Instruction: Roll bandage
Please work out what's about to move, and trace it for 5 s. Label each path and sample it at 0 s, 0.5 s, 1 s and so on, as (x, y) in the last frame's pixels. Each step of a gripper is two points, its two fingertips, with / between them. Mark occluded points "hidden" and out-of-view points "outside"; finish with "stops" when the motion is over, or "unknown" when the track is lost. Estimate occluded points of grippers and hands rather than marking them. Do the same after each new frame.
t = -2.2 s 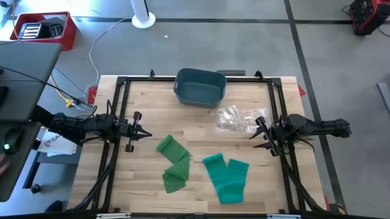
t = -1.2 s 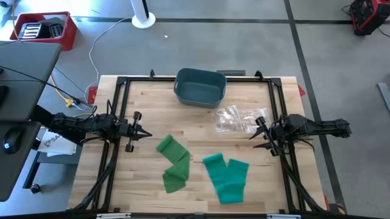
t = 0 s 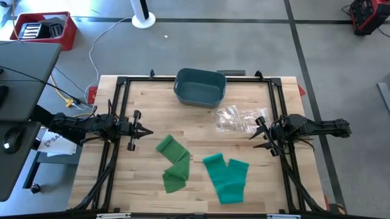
teal elastic bandage: (227, 178) (227, 178) (227, 178) (227, 178) (227, 178) (227, 178) (227, 178) (227, 178) (227, 179) (225, 180) (220, 170)
robot's right gripper: (253, 148)/(249, 140) (252, 147)/(248, 140) (252, 121)/(250, 115) (265, 89)/(264, 89) (240, 121)/(243, 119) (233, 155)/(234, 151) (228, 154)/(229, 151) (221, 158)/(223, 156) (217, 160)/(219, 158) (215, 162)/(215, 162) (213, 158)/(213, 158)

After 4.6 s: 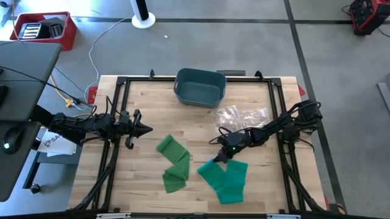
teal elastic bandage: (225, 180) (218, 164) (217, 131) (218, 107) (215, 99) (208, 100) (211, 102) (208, 103) (211, 105) (216, 106) (208, 108)
robot's left gripper: (153, 130)/(153, 130) (152, 129)/(152, 129) (113, 92)/(113, 92) (129, 86)/(129, 86) (153, 74)/(153, 74) (162, 66)/(162, 66) (181, 79)/(180, 85) (192, 83)/(192, 90) (199, 84)/(199, 91) (206, 89)/(206, 91) (205, 97)/(205, 97)
robot's right gripper: (215, 162)/(215, 162) (213, 153)/(213, 153) (226, 118)/(226, 118) (238, 89)/(238, 89) (235, 78)/(235, 78) (228, 81)/(228, 81) (230, 88)/(230, 88) (229, 86)/(229, 86) (227, 89)/(227, 89) (227, 91)/(227, 91) (226, 93)/(225, 90)

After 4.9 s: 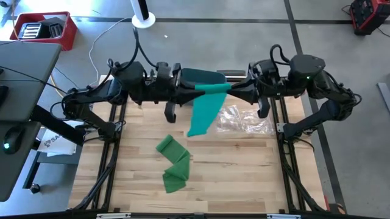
teal elastic bandage: (207, 106) (210, 112) (209, 112) (207, 112) (204, 112) (201, 113) (204, 114) (207, 114) (207, 114) (207, 113) (209, 112)
robot's left gripper: (205, 94)/(205, 94) (205, 100)/(204, 101) (199, 88)/(199, 90) (198, 95)/(198, 95) (198, 96)/(198, 98) (198, 96)/(198, 97) (197, 106)/(197, 106) (198, 97)/(198, 101) (198, 96)/(198, 96) (197, 105)/(197, 106) (198, 94)/(198, 98)
robot's right gripper: (226, 92)/(226, 90) (219, 98)/(218, 95) (217, 102)/(217, 101) (220, 98)/(219, 93) (218, 100)/(218, 99) (218, 102)/(218, 101) (220, 101)/(219, 97) (220, 104)/(219, 103) (220, 104)/(220, 102) (220, 102)/(218, 97) (219, 106)/(219, 106)

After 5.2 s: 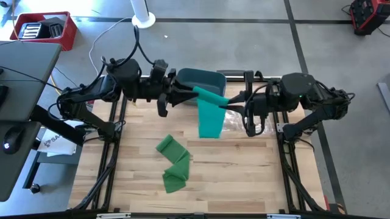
teal elastic bandage: (211, 111) (209, 112) (208, 111) (208, 111) (208, 111) (208, 113) (209, 116) (211, 114) (212, 111) (211, 108) (214, 103)
robot's left gripper: (199, 90)/(198, 93) (198, 97)/(198, 97) (197, 102)/(197, 104) (198, 93)/(198, 95) (197, 101)/(197, 101) (197, 104)/(197, 105) (198, 96)/(197, 99) (197, 98)/(197, 99) (197, 92)/(197, 93) (196, 96)/(196, 96) (195, 107)/(194, 109)
robot's right gripper: (219, 108)/(219, 107) (222, 100)/(222, 96) (219, 96)/(219, 95) (221, 106)/(221, 106) (221, 103)/(221, 99) (220, 102)/(219, 98) (214, 111)/(214, 110) (223, 110)/(222, 104) (228, 102)/(229, 92) (214, 95)/(216, 87) (222, 85)/(222, 85)

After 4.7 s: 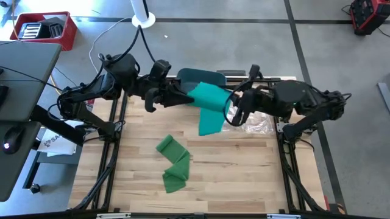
teal elastic bandage: (211, 106) (216, 101) (219, 109) (219, 109) (216, 110) (219, 118) (218, 120) (222, 109) (225, 107) (218, 135) (217, 153)
robot's left gripper: (195, 100)/(195, 101) (198, 112)/(197, 113) (205, 114)/(203, 116) (206, 115)/(203, 118) (205, 122)/(202, 125) (207, 122)/(206, 125) (208, 121)/(207, 125) (208, 123)/(206, 127) (207, 120)/(207, 124) (194, 137)/(194, 141) (187, 153)/(187, 157)
robot's right gripper: (217, 87)/(217, 86) (222, 86)/(222, 86) (223, 92)/(223, 92) (220, 93)/(220, 93) (215, 94)/(215, 94) (217, 107)/(217, 107) (218, 104)/(218, 104) (224, 90)/(224, 90) (225, 91)/(225, 91) (216, 127)/(216, 126) (212, 158)/(212, 158)

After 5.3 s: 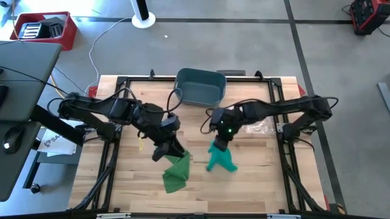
teal elastic bandage: (221, 158) (228, 154) (230, 154) stops
robot's left gripper: (183, 152)/(182, 156) (182, 148)/(181, 153) (182, 147)/(182, 151) (182, 148)/(182, 152) (180, 150)/(180, 154) (182, 148)/(182, 152) (179, 141)/(179, 146) (176, 133)/(176, 137) (162, 108)/(163, 112) (160, 123)/(162, 126) (158, 123)/(158, 128)
robot's right gripper: (215, 147)/(215, 147) (230, 139)/(231, 138) (243, 139)/(247, 135) (209, 145)/(211, 140) (210, 141)/(211, 135) (214, 142)/(214, 140) (216, 139)/(216, 139) (210, 127)/(210, 127) (217, 125)/(217, 125) (215, 167)/(215, 160) (202, 161)/(207, 163)

